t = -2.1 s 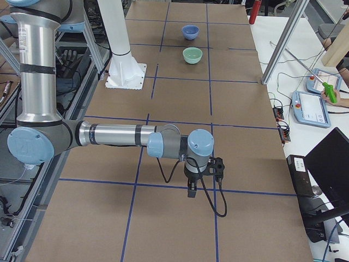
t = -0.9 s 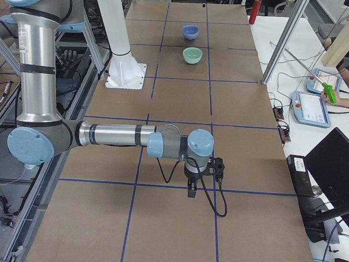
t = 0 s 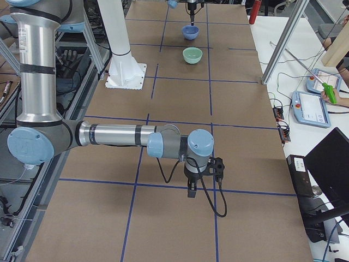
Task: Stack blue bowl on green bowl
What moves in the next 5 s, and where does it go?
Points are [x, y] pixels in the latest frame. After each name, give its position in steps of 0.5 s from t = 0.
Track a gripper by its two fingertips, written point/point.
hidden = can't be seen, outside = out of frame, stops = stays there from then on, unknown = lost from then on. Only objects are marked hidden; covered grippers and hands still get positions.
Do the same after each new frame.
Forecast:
blue bowl: [190, 32] [190, 32] [190, 32] [192, 27] [196, 16] [196, 19] [193, 38] [195, 46] [192, 52] stops
right gripper: [193, 26]/[193, 23] [192, 26]/[192, 25] [191, 27]/[191, 26] [192, 23]/[192, 21] [195, 12]/[195, 10] [195, 15]/[195, 13] [191, 33]/[191, 32] [193, 42]/[194, 40] [194, 45]/[194, 43] [196, 42]/[196, 39] outside

